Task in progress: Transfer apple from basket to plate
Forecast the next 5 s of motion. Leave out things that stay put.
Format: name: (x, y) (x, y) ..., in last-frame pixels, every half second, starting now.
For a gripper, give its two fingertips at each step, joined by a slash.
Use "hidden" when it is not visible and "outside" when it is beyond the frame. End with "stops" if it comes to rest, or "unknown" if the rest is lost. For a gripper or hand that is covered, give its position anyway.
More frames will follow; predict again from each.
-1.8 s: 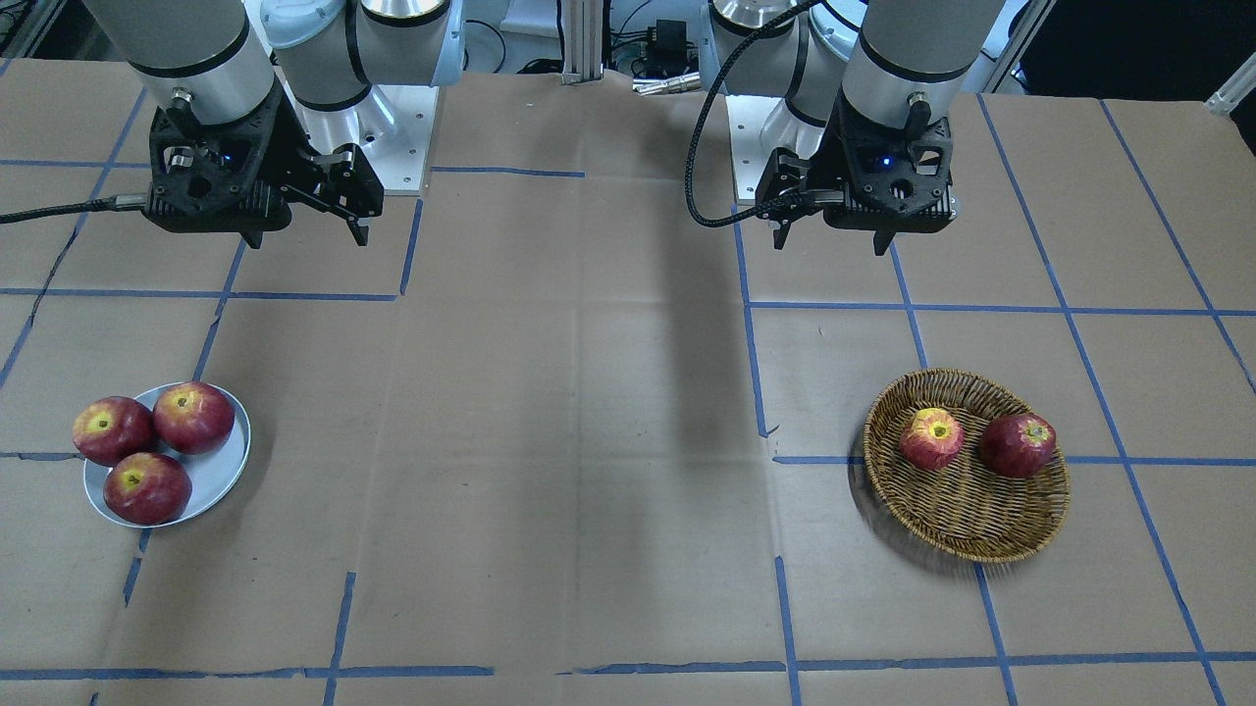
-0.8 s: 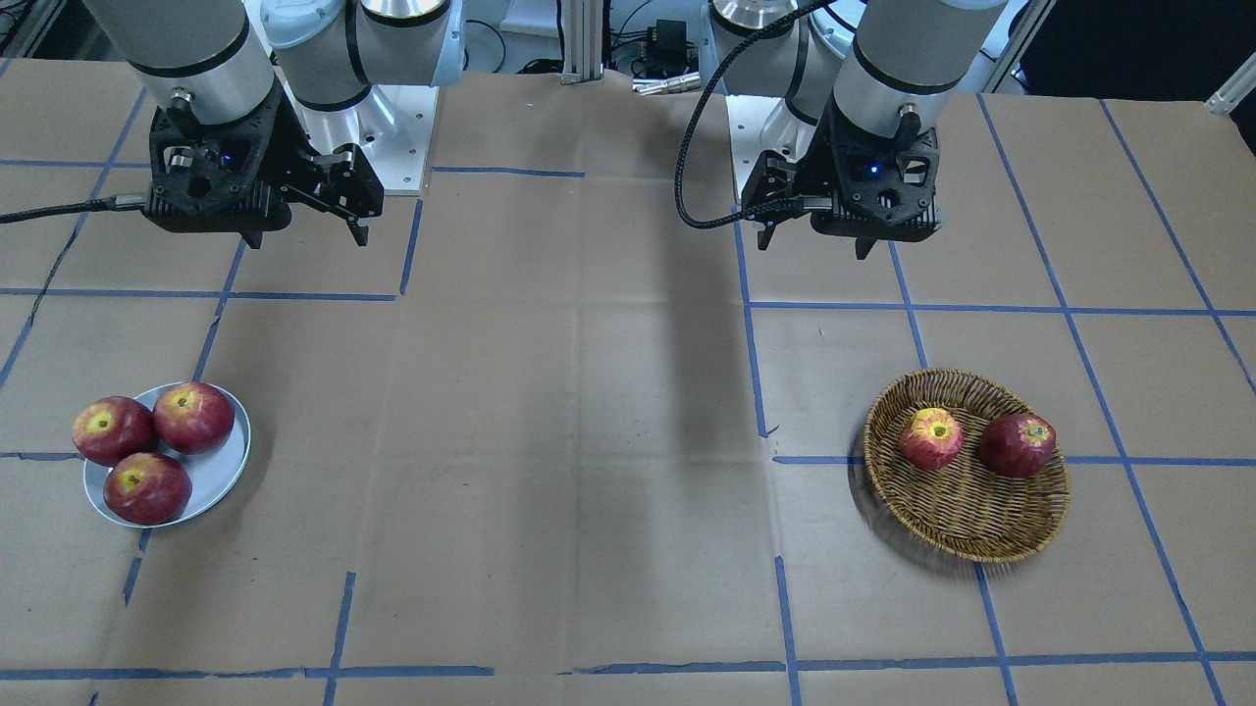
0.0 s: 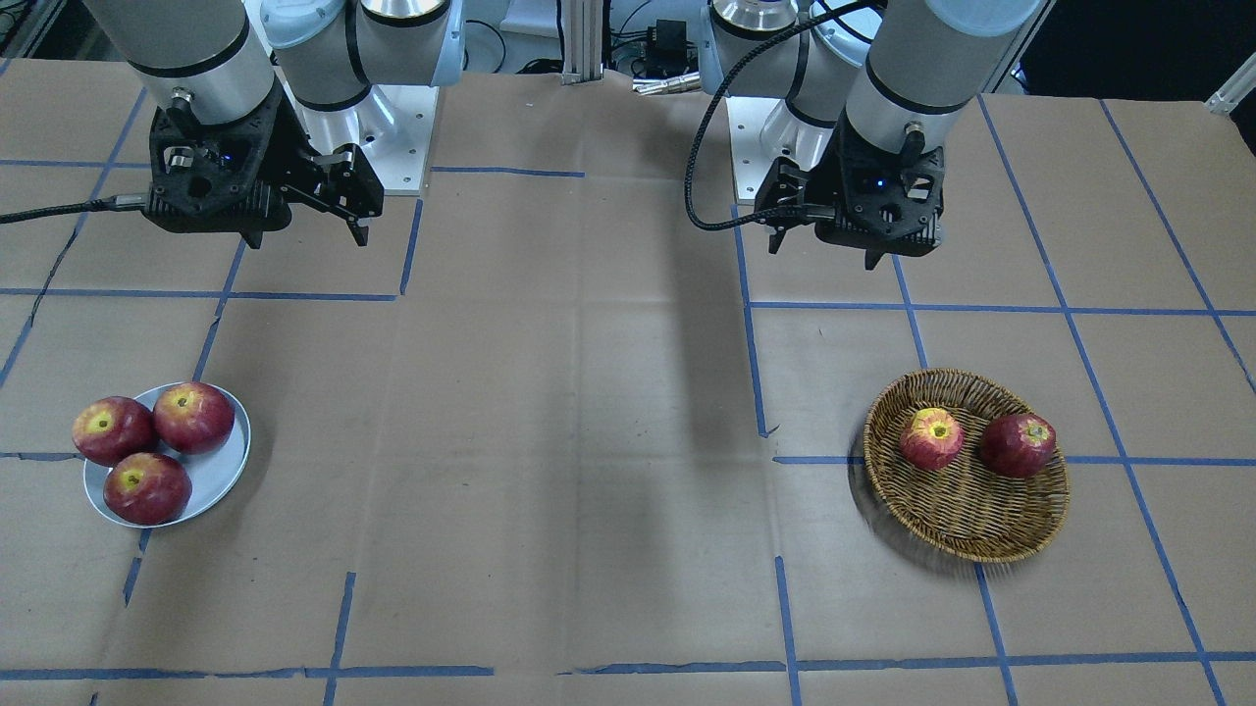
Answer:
red-yellow apple: (932, 437) (932, 437) (932, 437) (932, 437) (932, 437) (932, 440) (934, 443) (908, 444) (789, 434) (671, 424) (630, 442)
robot's left gripper: (874, 268)/(788, 251) (960, 334)/(879, 307) (992, 421)/(917, 395) (981, 443)/(911, 419) (968, 447)/(900, 423) (955, 452)/(891, 428) (942, 454)/(897, 437) (949, 454)/(907, 440) (844, 428)/(799, 417) (696, 430)/(653, 424) (611, 458)/(570, 451)

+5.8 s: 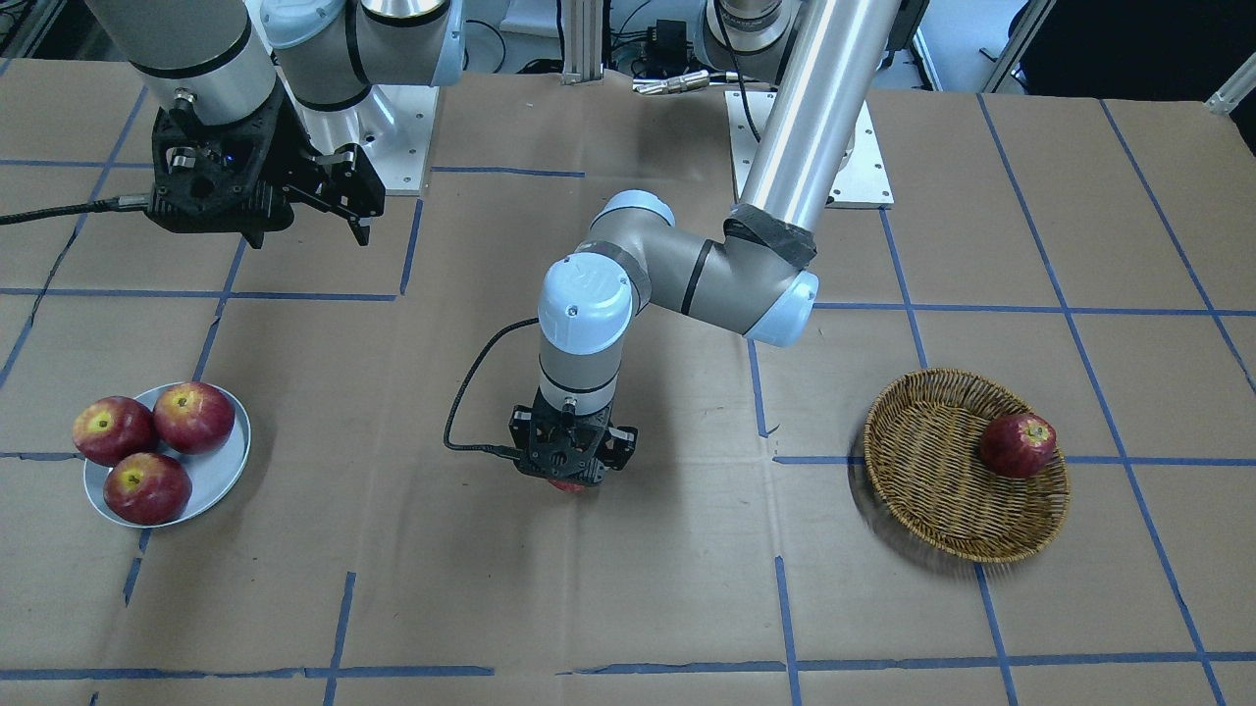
robot's left gripper: (592, 473)/(551, 465) (605, 469)/(538, 456) (615, 452)/(542, 437) (711, 369)/(629, 356) (823, 269)/(733, 259) (894, 239)/(801, 235) (915, 262)/(819, 259) (926, 267)/(827, 265) (921, 272)/(824, 269) (916, 270)/(820, 267) (907, 267)/(813, 263)
robot's right gripper: (362, 238)/(265, 241) (362, 238)/(265, 240) (361, 238)/(265, 240) (358, 237)/(261, 242) (357, 237)/(259, 242) (368, 259)/(269, 259) (481, 315)/(384, 313) (577, 409)/(492, 406) (613, 458)/(538, 456) (597, 468)/(525, 466) (593, 474)/(526, 472)

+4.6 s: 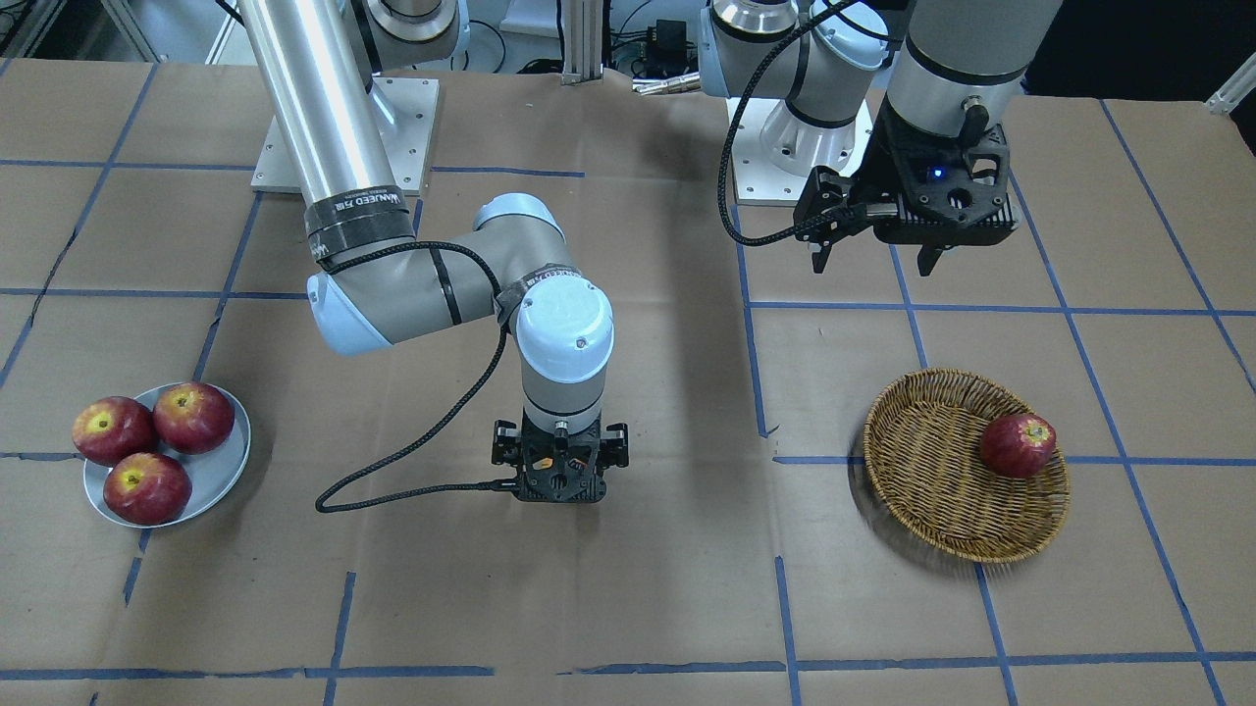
red-yellow apple: hidden (565, 471) (554, 458) (514, 443) (357, 424) (200, 404) (105, 400) (112, 421) (119, 424) stops
robot's left gripper: (915, 270)/(820, 267) (899, 266)/(806, 261) (891, 265)/(799, 257) stops
robot's right gripper: (595, 470)/(524, 467) (590, 475)/(530, 473) (583, 479)/(542, 478) (554, 443)/(506, 441) (353, 417)/(300, 416) (167, 395)/(113, 400) (142, 408)/(92, 415) (152, 417)/(105, 424) (160, 414)/(96, 424) (136, 409)/(43, 422) (184, 342)/(83, 358)

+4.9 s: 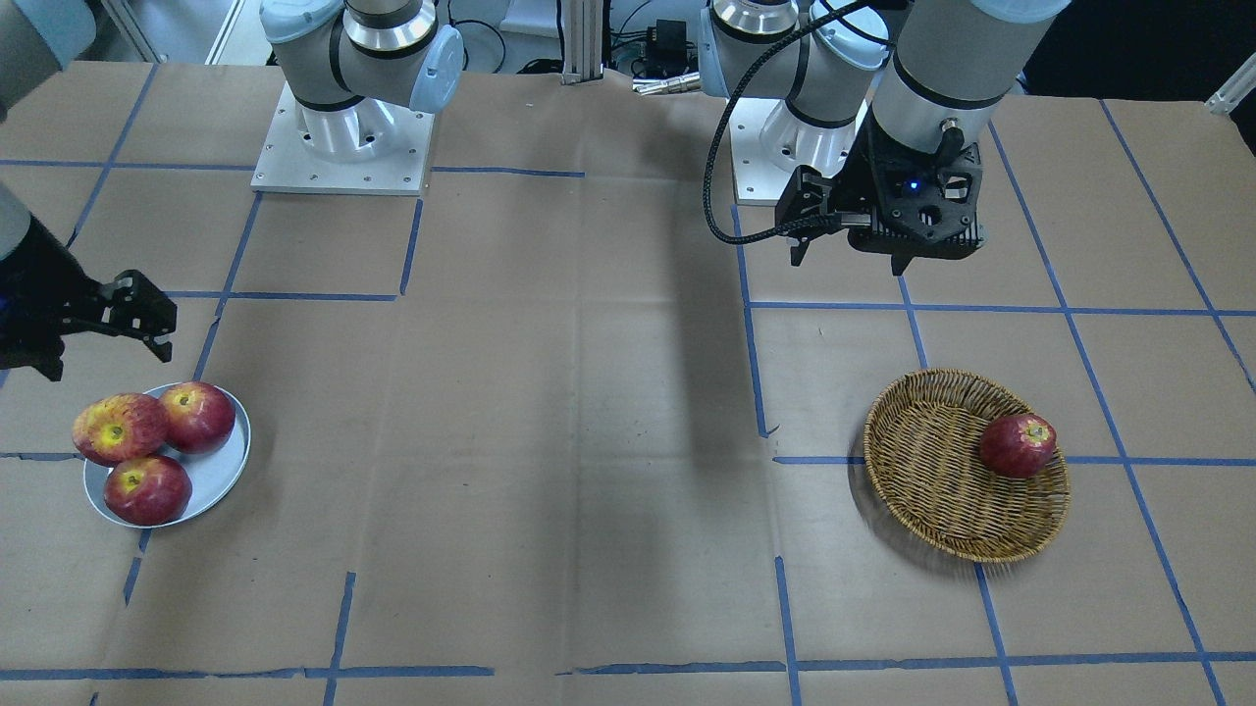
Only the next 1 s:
robot's right gripper: (165, 359)/(65, 376) (321, 265)/(224, 271) (365, 228)/(269, 231)

